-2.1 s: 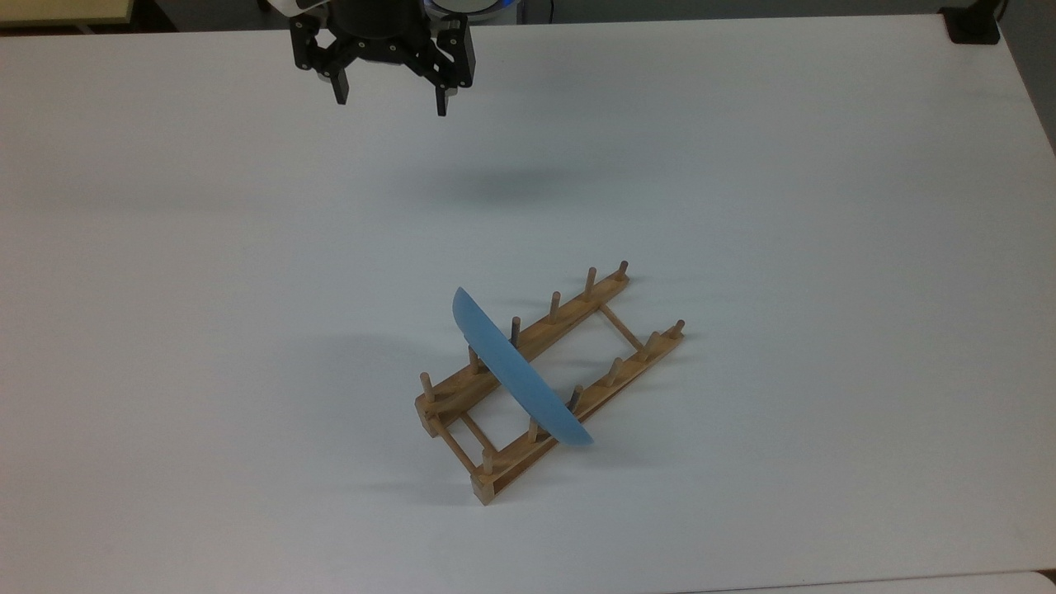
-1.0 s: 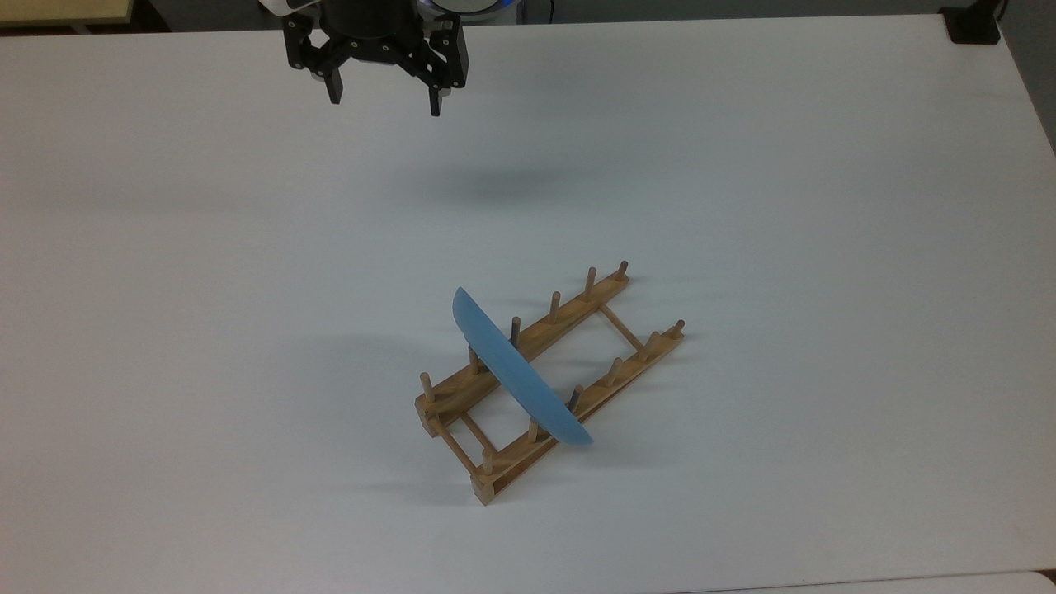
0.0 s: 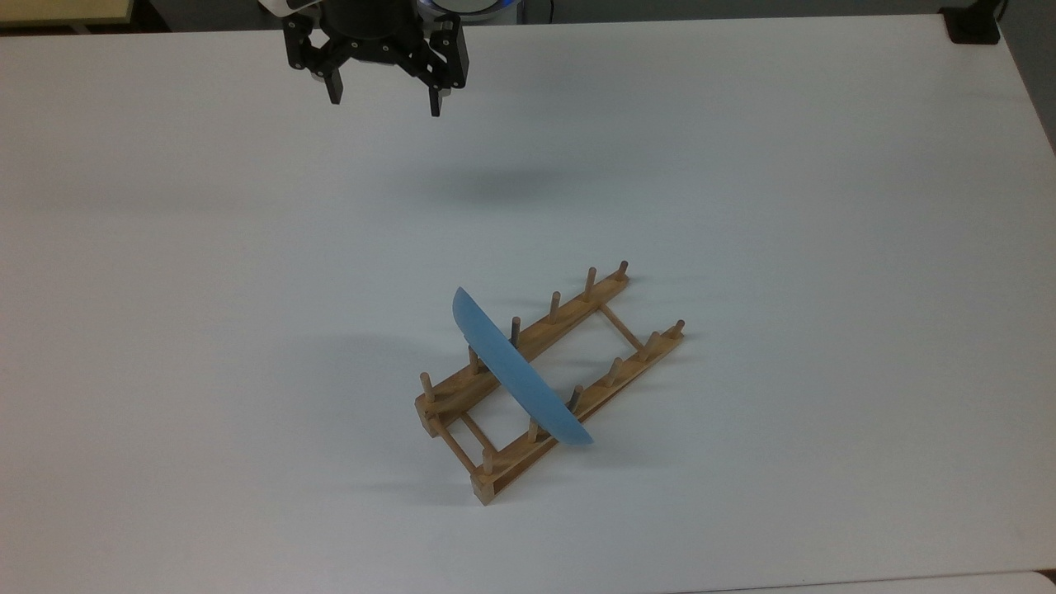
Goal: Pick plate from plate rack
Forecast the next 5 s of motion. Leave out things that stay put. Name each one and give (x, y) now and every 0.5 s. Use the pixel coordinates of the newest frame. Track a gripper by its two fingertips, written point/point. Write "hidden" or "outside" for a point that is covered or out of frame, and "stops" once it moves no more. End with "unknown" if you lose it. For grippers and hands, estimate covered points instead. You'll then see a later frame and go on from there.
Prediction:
gripper: (342, 98)/(433, 109) (342, 98)/(433, 109) (342, 100)/(433, 111) (332, 107)/(424, 119) (348, 147)/(444, 155) (390, 240)/(493, 245) (433, 285)/(523, 302) (440, 309)/(515, 323) (449, 330)/(491, 337) (457, 334)/(477, 338) (463, 334)/(473, 336)

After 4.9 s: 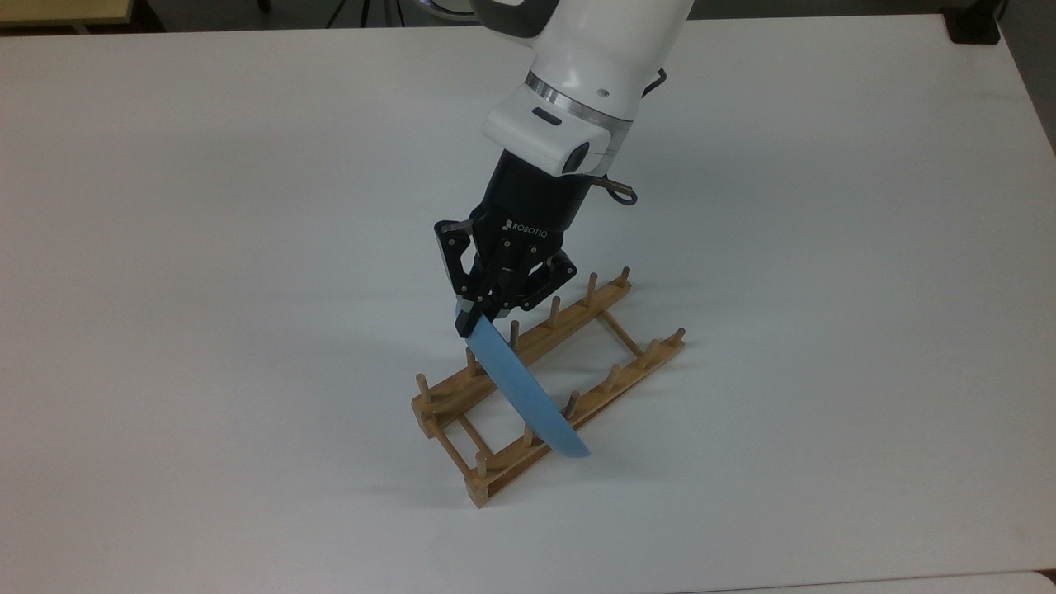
blue plate: (520, 376) (515, 365) (490, 333) (447, 316) (360, 303) (326, 286) (329, 274) (345, 283) (353, 287) stops
gripper: (463, 335)/(473, 337) (460, 321)/(471, 323) (426, 273)/(436, 276) (351, 244)/(361, 246) (259, 254)/(267, 255) (232, 252)/(238, 253) (256, 259)/(261, 259) (278, 277)/(283, 277) (267, 278)/(287, 278) (242, 264)/(304, 261) (312, 182)/(394, 185)

